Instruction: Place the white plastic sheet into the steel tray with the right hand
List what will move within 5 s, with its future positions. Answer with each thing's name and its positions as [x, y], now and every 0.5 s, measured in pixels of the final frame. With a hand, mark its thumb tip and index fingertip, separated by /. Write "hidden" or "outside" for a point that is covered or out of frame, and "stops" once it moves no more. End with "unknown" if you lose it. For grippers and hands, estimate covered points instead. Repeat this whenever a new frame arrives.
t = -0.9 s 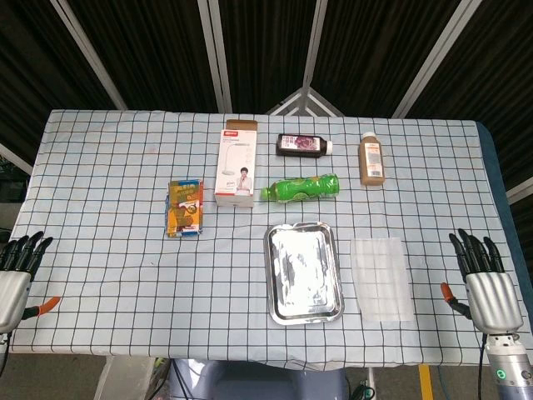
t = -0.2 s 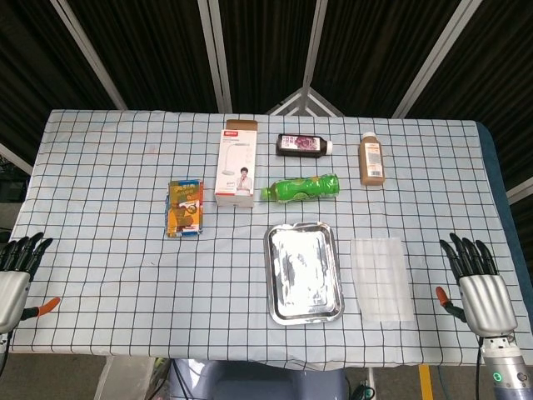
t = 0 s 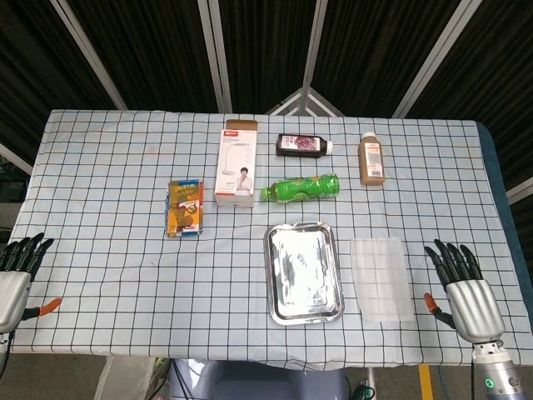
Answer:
white plastic sheet: [381, 279] [381, 279] [381, 279] [381, 279] [381, 279] [381, 279] [381, 279] [380, 277] [377, 272] [374, 267] [373, 265]
right robot hand: [426, 293]/[426, 247] [396, 309]/[389, 266] [389, 319]/[378, 281] [400, 322]/[387, 280] [402, 322]/[390, 279] [409, 323]/[398, 280] [408, 322]/[398, 278] [404, 319]/[397, 276] [399, 315]/[393, 280] [392, 308]/[387, 285] [382, 297]/[382, 292]

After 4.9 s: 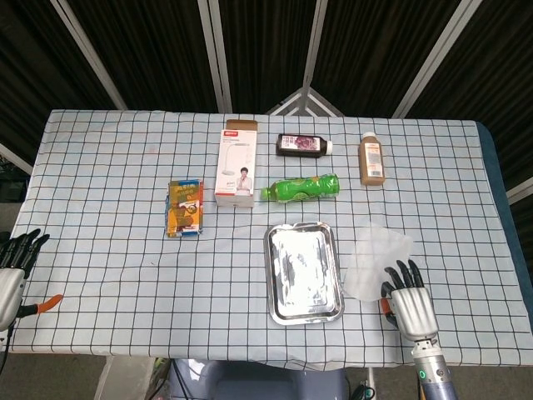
white plastic sheet: [376, 264] [361, 266] [329, 284] [313, 294] [322, 284] [322, 281] [307, 283] [297, 283] [300, 277] [303, 273] [303, 273]
right robot hand: [383, 299]/[384, 294] [375, 287]/[376, 283] [348, 296]/[348, 292] [331, 307]/[331, 304] [336, 312]/[335, 308] [331, 314]/[329, 311] [313, 315]/[311, 312] [310, 312]/[307, 309] [315, 307]/[313, 303] [323, 302]/[321, 298] [329, 300]/[317, 279]

